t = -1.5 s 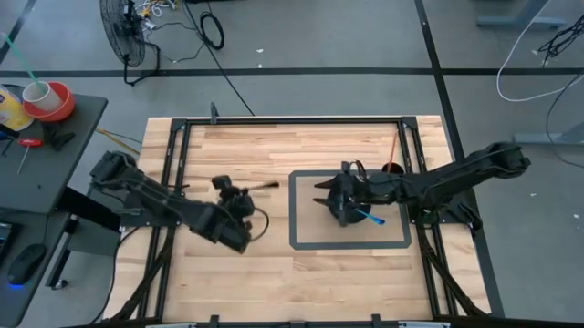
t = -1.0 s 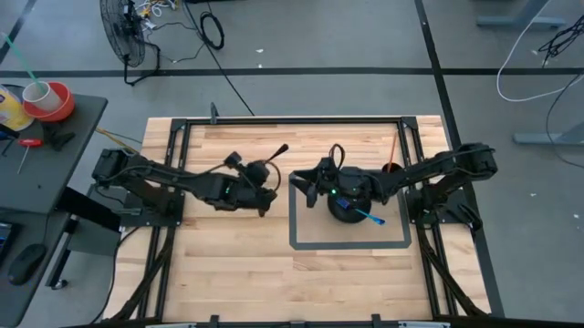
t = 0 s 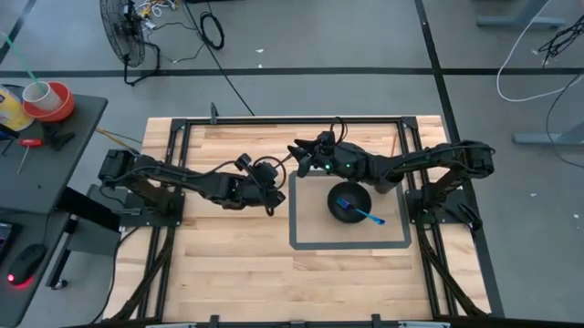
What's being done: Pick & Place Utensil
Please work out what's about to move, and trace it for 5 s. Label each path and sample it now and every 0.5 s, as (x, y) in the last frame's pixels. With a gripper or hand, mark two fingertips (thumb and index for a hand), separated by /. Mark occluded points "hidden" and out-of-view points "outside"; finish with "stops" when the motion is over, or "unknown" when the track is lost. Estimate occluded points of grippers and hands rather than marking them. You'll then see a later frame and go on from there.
dark metal spoon: (280, 164) (280, 164) (281, 164) (281, 164) (282, 164) (296, 171) (328, 168) (329, 169) (332, 173) (334, 180) (337, 188)
robot's left gripper: (273, 167)/(274, 168) (273, 167)/(274, 168) (274, 167)/(275, 168) (278, 166)/(278, 167) (278, 167)/(279, 168) (272, 180)/(277, 188) (273, 183)/(277, 191) (273, 183)/(278, 191) (273, 183)/(278, 191) (273, 176)/(278, 184) (273, 174)/(278, 181)
robot's right gripper: (287, 147)/(294, 142) (290, 144)/(297, 138) (294, 148)/(300, 144) (294, 146)/(298, 144) (296, 146)/(296, 146) (306, 150)/(306, 150) (332, 150)/(332, 150) (322, 153)/(322, 153) (321, 151)/(321, 151) (327, 161)/(327, 161) (326, 169)/(326, 169)

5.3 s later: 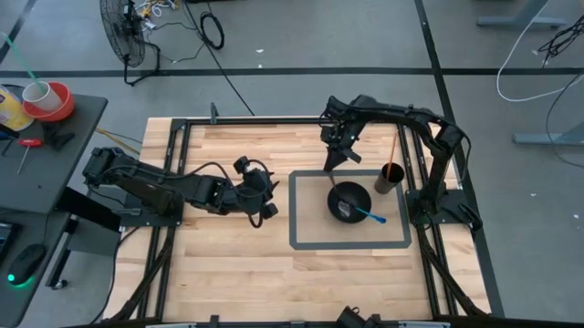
robot's right gripper: (325, 172)/(325, 171) (324, 175)/(324, 175) (323, 175)/(323, 175) (322, 177)/(321, 177) (321, 177)/(320, 177) (321, 178)/(319, 176) (324, 177)/(321, 173) (327, 170)/(324, 164) (337, 166)/(334, 158) (342, 197)/(337, 187) (346, 228)/(342, 220)

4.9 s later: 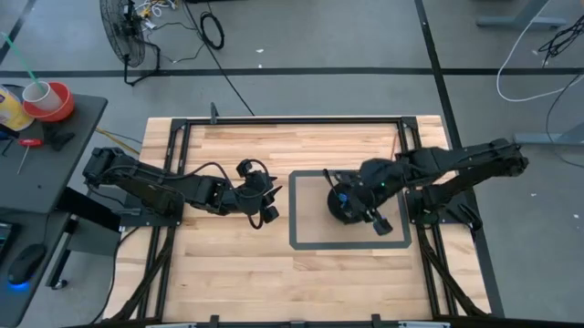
robot's left gripper: (277, 179)/(281, 186) (279, 174)/(283, 182) (274, 167)/(278, 175) (257, 157)/(261, 165) (240, 169)/(242, 177) (239, 178)/(240, 185) (239, 179)/(240, 187) (238, 186)/(239, 194) (238, 190)/(238, 198) (231, 193)/(230, 201) (227, 201)/(225, 209)
robot's right gripper: (345, 223)/(340, 215) (355, 230)/(354, 230) (370, 236)/(370, 236) (380, 228)/(380, 228) (376, 205)/(376, 205) (387, 201)/(387, 201) (374, 204)/(374, 204) (368, 201)/(368, 200) stops

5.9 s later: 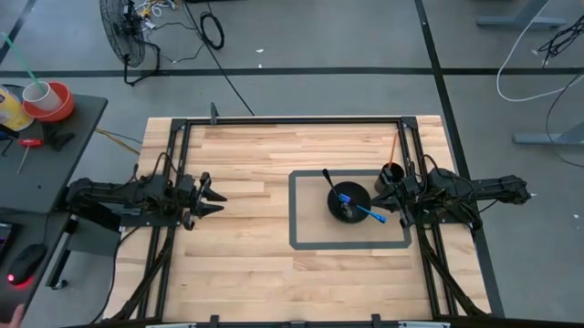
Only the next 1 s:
human hand: (22, 306)/(2, 323) (34, 280)/(12, 273) (37, 270)/(17, 253)

